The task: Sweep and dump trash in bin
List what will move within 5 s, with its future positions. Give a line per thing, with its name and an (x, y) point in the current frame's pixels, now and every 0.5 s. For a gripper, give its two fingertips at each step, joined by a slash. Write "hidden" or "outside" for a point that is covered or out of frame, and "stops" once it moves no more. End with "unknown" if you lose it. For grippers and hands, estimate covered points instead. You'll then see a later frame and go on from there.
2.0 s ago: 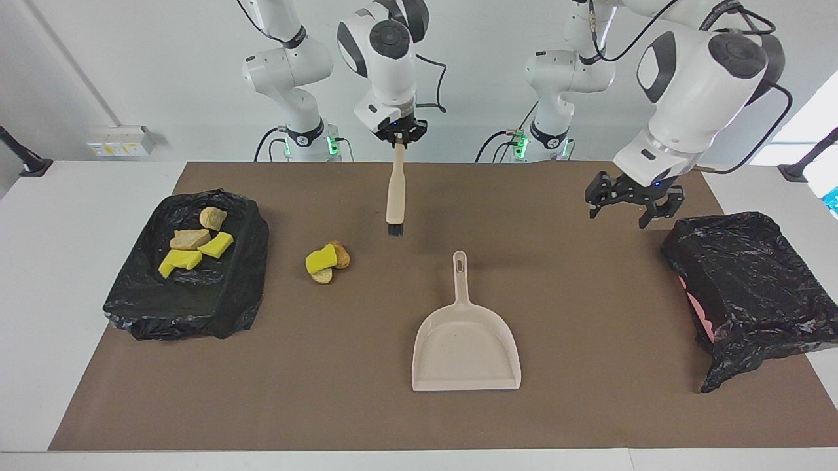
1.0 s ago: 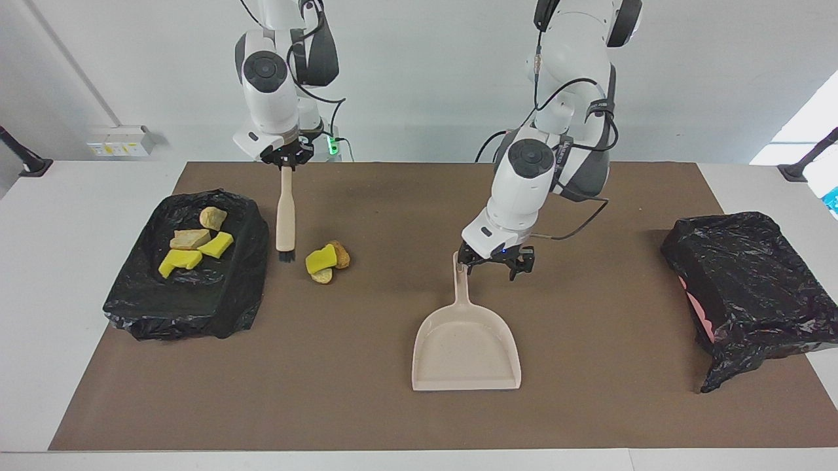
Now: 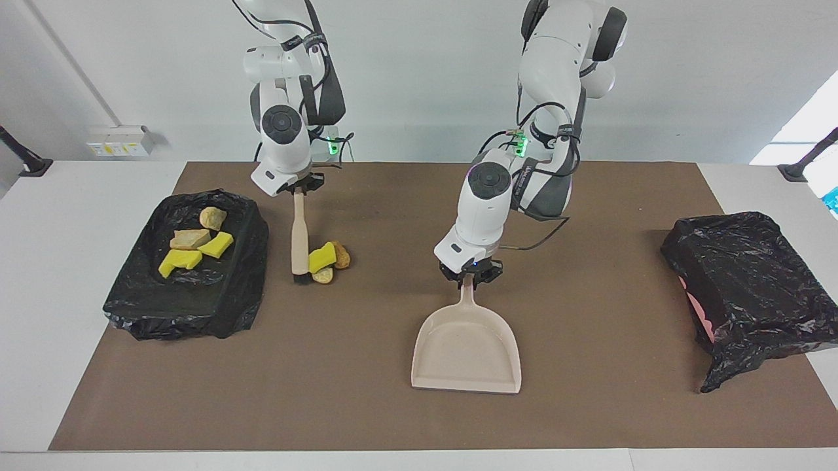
beige hand brush: (300, 235) (309, 234) (298, 229) (293, 226) (302, 228) (334, 229) (384, 224) (407, 220) (381, 228) (381, 236) (404, 236)
beige dustpan: (466, 340) (478, 347) (466, 311) (453, 281) (442, 263) (437, 261) (436, 262) (436, 265) (442, 270) stops
yellow sponge piece: (322, 256) (331, 255) (331, 255) (331, 255) (331, 255) (357, 250) (379, 261) (385, 270) (393, 271) (410, 269) (426, 263)
brown nugget: (339, 255) (344, 254) (345, 254) (346, 254) (346, 254) (368, 249) (408, 238) (431, 243) (443, 264) (448, 273) (450, 269)
pale bread piece: (322, 273) (329, 272) (329, 272) (329, 272) (329, 272) (355, 267) (393, 273) (406, 279) (413, 282) (422, 285) (433, 286)
robot's left gripper: (459, 287)/(471, 287) (480, 283)/(493, 286) (501, 262)/(512, 269) (505, 251)/(510, 262) (491, 246)/(493, 256) (481, 242)/(484, 252) (481, 243)/(484, 253) (481, 249)/(484, 258) (493, 255)/(497, 264) stops
robot's right gripper: (294, 193)/(304, 193) (305, 191)/(315, 191) (300, 177)/(310, 178) (284, 182)/(294, 182) (294, 184)/(303, 185) (325, 189)/(335, 190) (389, 181)/(398, 181) (406, 177)/(415, 177) (360, 179)/(370, 178) (358, 200)/(368, 199) (394, 194)/(403, 192)

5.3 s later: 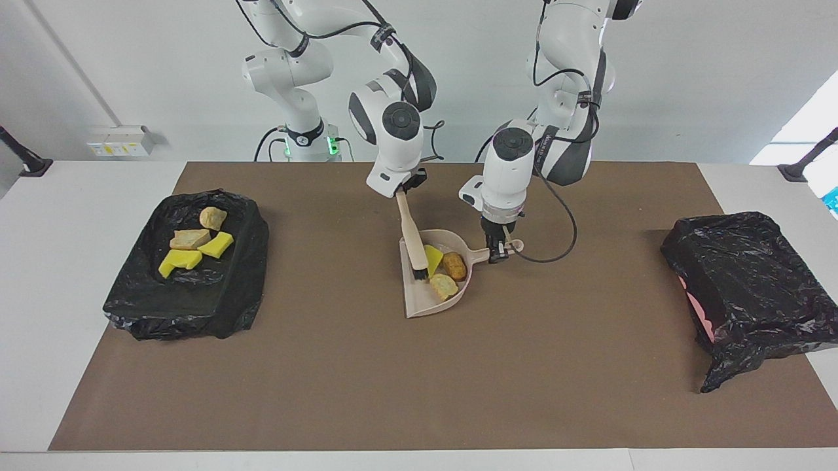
beige hand brush: (411, 234) (396, 208) (404, 178) (415, 172) (418, 180) (417, 185) stops
beige dustpan: (444, 270) (453, 271) (483, 276) (521, 280) (590, 280) (677, 269) (753, 257) (787, 259) (815, 260) (830, 262) (783, 265)
yellow sponge piece: (432, 259) (434, 263) (462, 268) (500, 271) (568, 271) (653, 261) (728, 250) (750, 254) (739, 261) (748, 270) hidden
brown nugget: (453, 266) (465, 268) (496, 274) (536, 278) (604, 275) (690, 262) (767, 249) (789, 253) (749, 276) (748, 294) (748, 294)
pale bread piece: (443, 285) (455, 290) (486, 297) (528, 303) (601, 303) (692, 290) (770, 277) (782, 286) (742, 308) stops
robot's left gripper: (489, 253)/(492, 263) (501, 259)/(503, 270) (539, 268)/(542, 279) (608, 271)/(613, 283) (686, 260)/(693, 272) (754, 241)/(763, 253) (822, 226)/(834, 236) outside outside outside outside
robot's right gripper: (394, 190)/(403, 189) (376, 164)/(386, 164) (401, 134)/(410, 134) (415, 139)/(424, 139) (414, 148)/(422, 148) (413, 149)/(421, 149) (413, 154)/(421, 154) (407, 158)/(431, 157) (391, 183)/(424, 184) (372, 200)/(408, 202) (343, 201)/(381, 203)

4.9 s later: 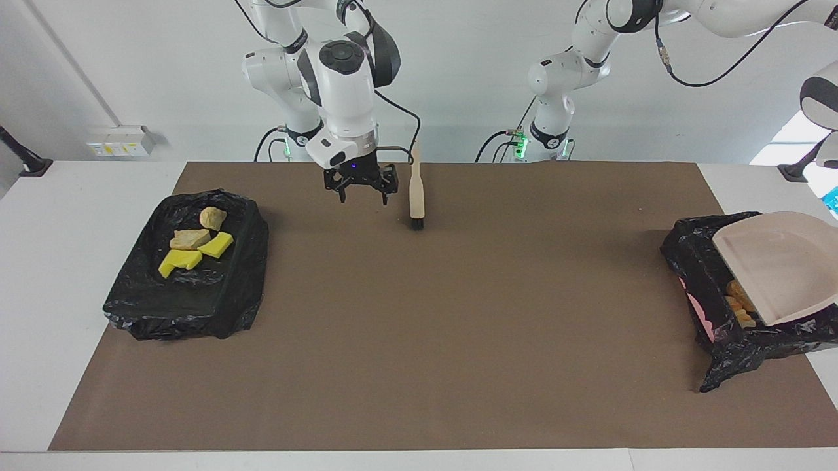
beige dustpan: (788, 264) (750, 269) (665, 286) (594, 291) (512, 287) (438, 287) (413, 284) stops
robot's left gripper: outside (794, 239)/(805, 251) (724, 245)/(737, 256) (631, 237)/(644, 245) (532, 227)/(544, 233) (444, 233)/(456, 235) (416, 236)/(428, 238) (436, 248)/(473, 251) (514, 258)/(555, 264) (599, 227)/(643, 231) (647, 194)/(692, 194)
robot's right gripper: (350, 201)/(388, 203) (280, 198)/(322, 198) (214, 174)/(259, 175) (183, 150)/(229, 154) (182, 150)/(227, 154) (179, 150)/(225, 154) (176, 147)/(223, 149) stops

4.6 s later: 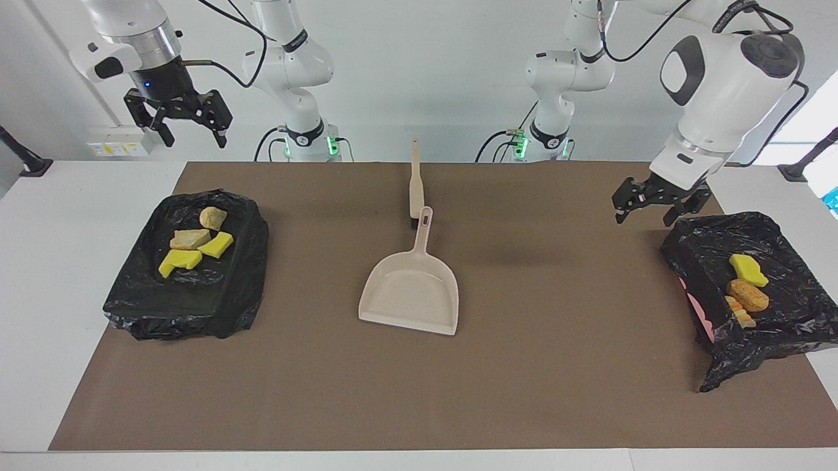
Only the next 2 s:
robot's left gripper: (621, 220)/(665, 223) (649, 183)/(694, 183) (648, 177)/(692, 177) (647, 165)/(692, 167) (645, 164)/(691, 168)

